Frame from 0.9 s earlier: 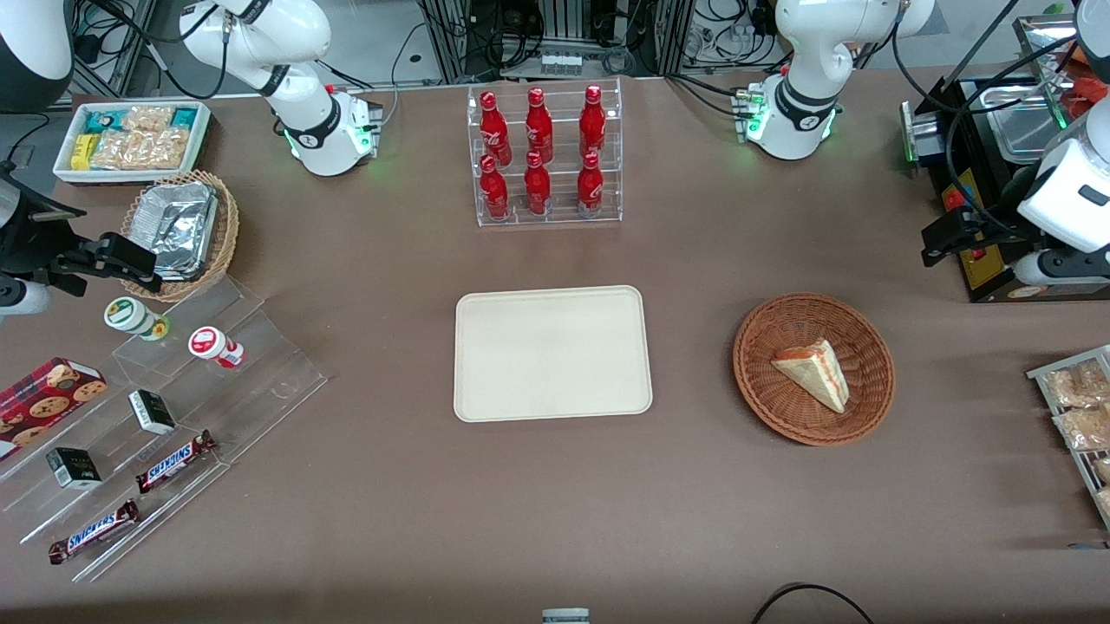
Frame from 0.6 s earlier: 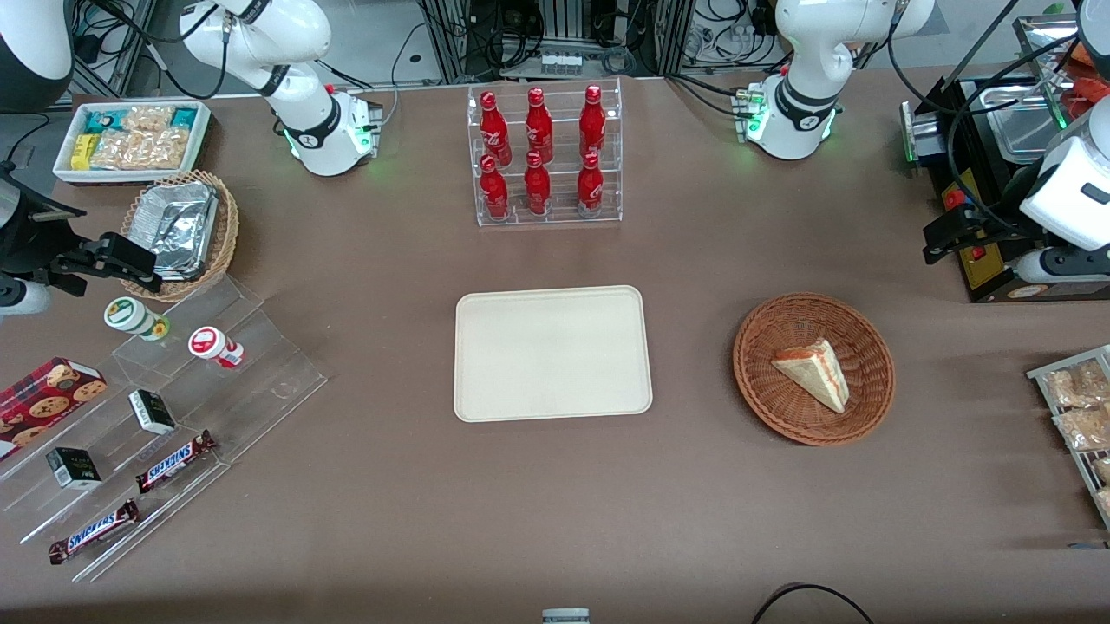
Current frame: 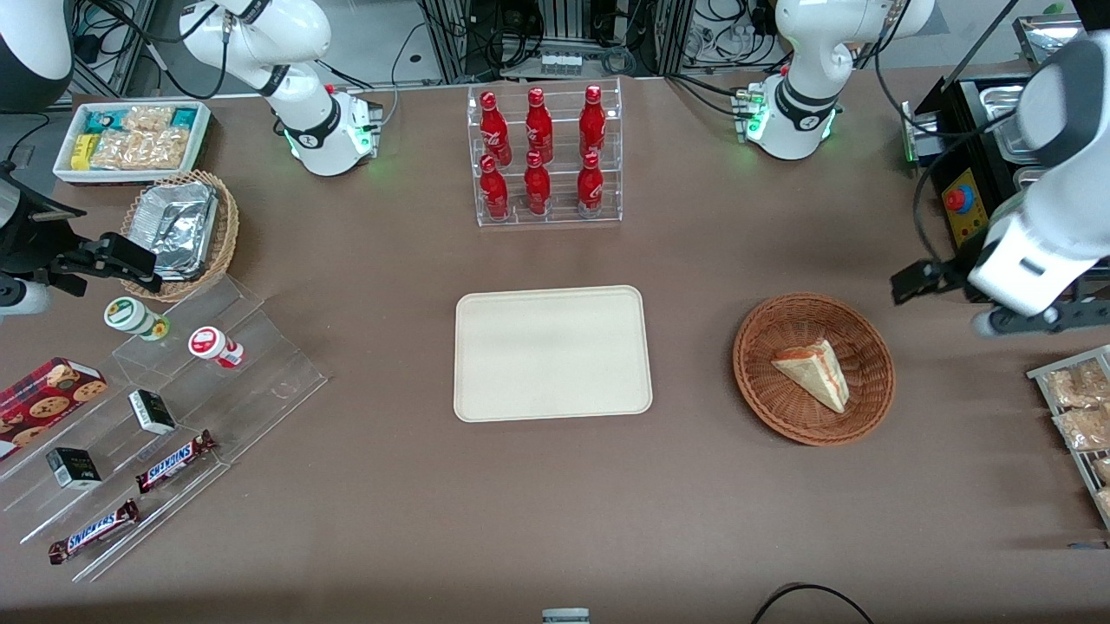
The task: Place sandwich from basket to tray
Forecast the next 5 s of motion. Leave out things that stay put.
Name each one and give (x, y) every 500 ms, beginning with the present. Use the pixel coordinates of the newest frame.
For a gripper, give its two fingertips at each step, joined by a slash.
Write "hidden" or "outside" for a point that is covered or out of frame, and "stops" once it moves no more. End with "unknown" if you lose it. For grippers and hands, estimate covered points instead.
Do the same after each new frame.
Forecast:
triangular sandwich: (815, 373) (815, 373) (815, 373) (815, 373) (815, 374) (815, 376) (813, 373) (788, 352) (704, 342) (621, 332) (579, 343)
gripper: (896, 300)/(961, 293) (850, 344)/(897, 322) (827, 353)/(863, 325) (807, 358)/(841, 329) (804, 367)/(836, 337) (805, 375)/(827, 350) (814, 368)/(821, 361) (793, 340)/(799, 335) (693, 322)/(701, 319) (609, 300)/(617, 299) (569, 319)/(577, 318)

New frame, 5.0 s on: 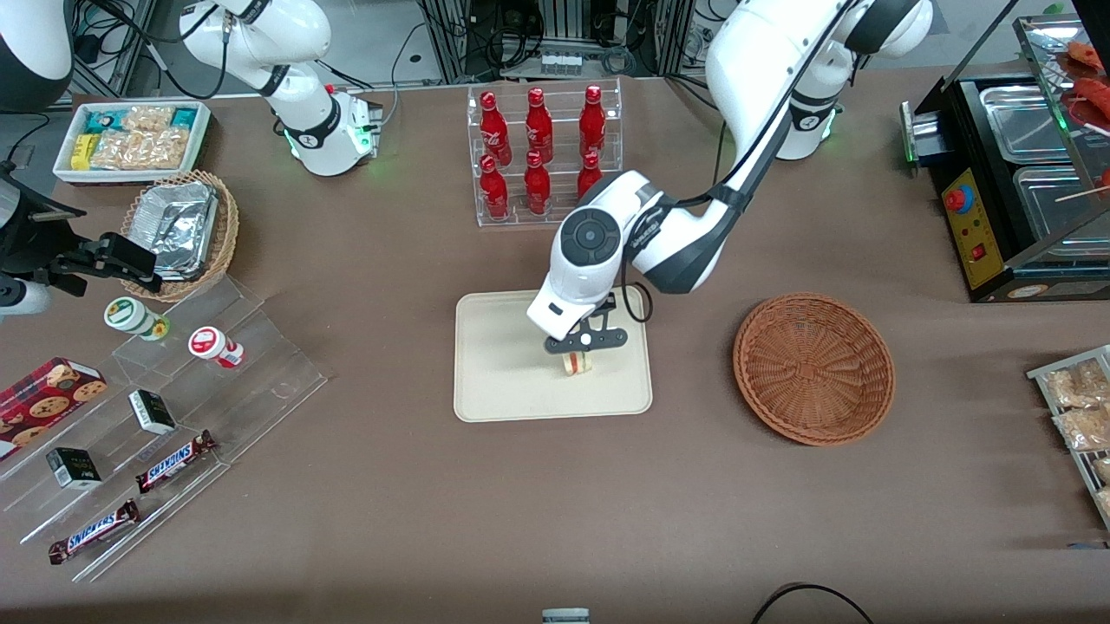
triangular sandwich: (576, 343) (558, 345) stops
gripper: (569, 320)/(576, 319) (549, 324)/(556, 324) (547, 329)/(554, 329) (544, 329)/(561, 329) (525, 328)/(572, 328) (549, 317)/(603, 310) (664, 304)/(724, 290) (801, 283)/(867, 274) (861, 282)/(928, 275) (906, 281)/(974, 273) (948, 263)/(1019, 257)

